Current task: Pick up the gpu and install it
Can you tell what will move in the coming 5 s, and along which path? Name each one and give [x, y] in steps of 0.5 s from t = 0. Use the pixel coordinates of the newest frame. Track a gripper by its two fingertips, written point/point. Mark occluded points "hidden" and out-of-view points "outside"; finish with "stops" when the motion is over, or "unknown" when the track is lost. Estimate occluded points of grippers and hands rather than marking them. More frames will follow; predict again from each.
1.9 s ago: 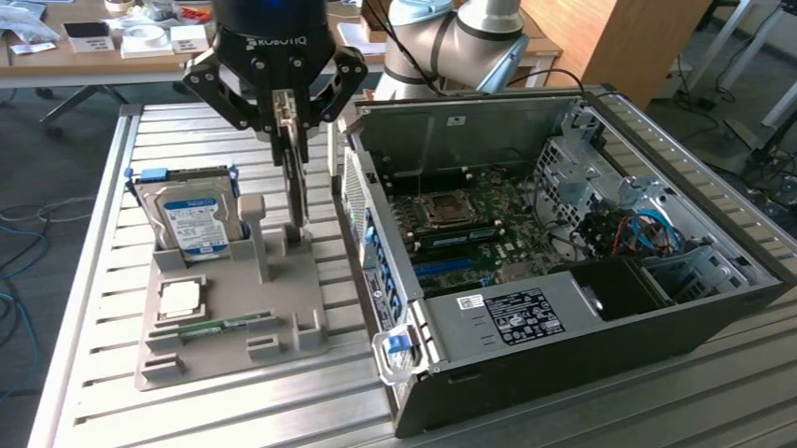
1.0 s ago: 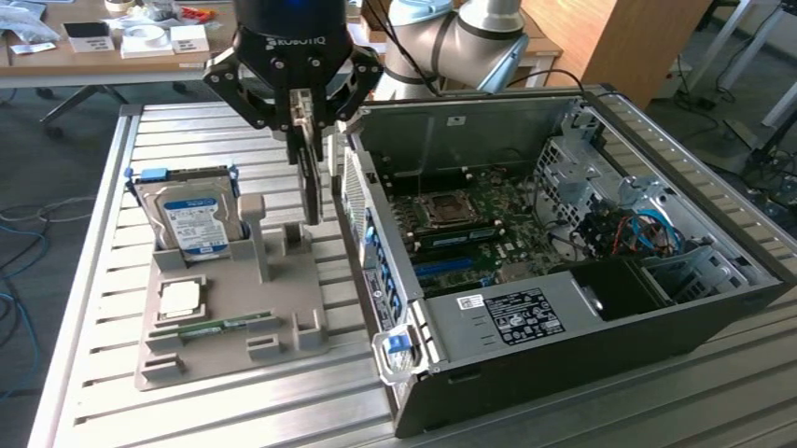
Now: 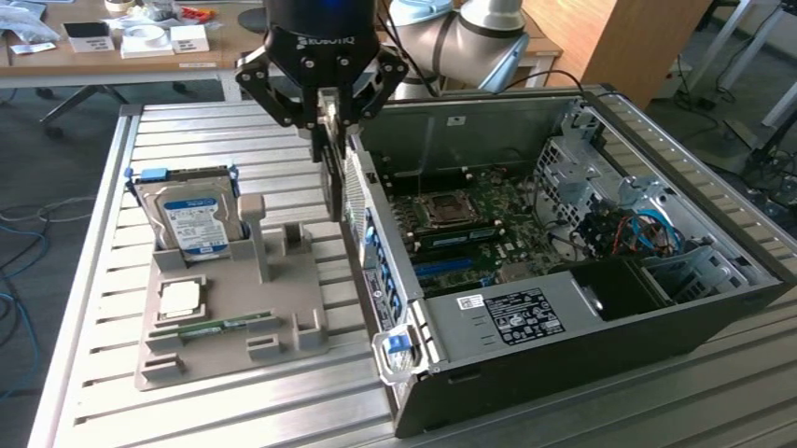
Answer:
graphics card with black cooler: [331, 157] [346, 156] [360, 155] [375, 154] [388, 153] [400, 151] [412, 150] [423, 149] [434, 148] [444, 147] [455, 146]
gripper: [338, 154]/[320, 155] [351, 152]/[333, 154] [365, 150]/[347, 152] [378, 149]/[361, 150] [392, 147]/[375, 149] [405, 145]/[388, 147] [417, 144]/[401, 145] [429, 142]/[413, 144] [440, 141]/[425, 142] [451, 140]/[436, 141] [462, 138]/[447, 140]

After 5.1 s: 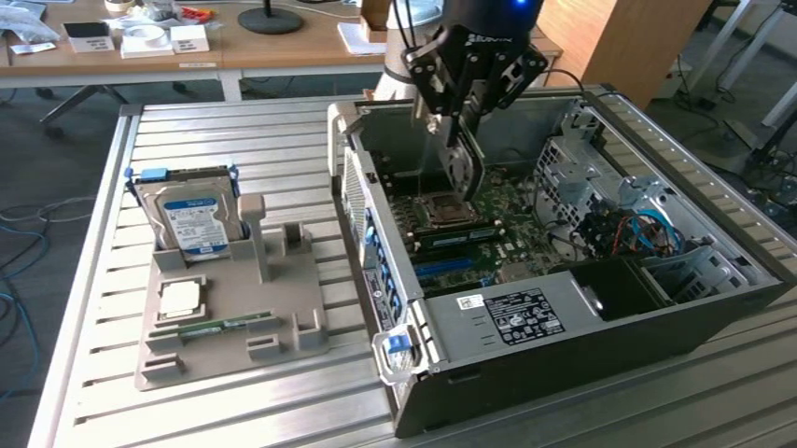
graphics card with black cooler: [457, 146] [467, 145] [478, 143] [488, 141] [499, 140] [508, 139] [518, 138] [527, 137] [536, 135] [545, 135] [554, 134]
gripper: [465, 138]/[449, 140] [476, 137]/[461, 138] [487, 135]/[473, 137] [499, 134]/[484, 136] [509, 133]/[495, 134] [519, 132]/[505, 133] [529, 131]/[515, 132] [538, 130]/[525, 131] [547, 129]/[534, 130] [556, 128]/[542, 129] [564, 127]/[551, 128]

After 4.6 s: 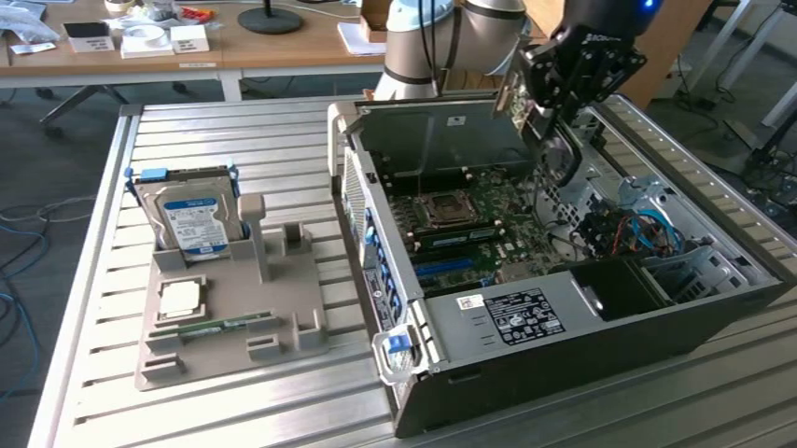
graphics card with black cooler: [547, 134] [555, 134] [563, 133] [571, 131] [579, 130] [586, 128] [588, 128] [587, 131] [583, 138] [581, 144] [578, 149]
gripper: [557, 128]/[544, 129] [565, 127]/[552, 128] [575, 126]/[562, 127] [586, 125]/[573, 126] [596, 124]/[584, 125] [602, 123]/[589, 124] [602, 123]/[589, 124] [599, 128]/[587, 129] [595, 135]/[583, 137] [592, 141]/[581, 143] [590, 146]/[578, 148]

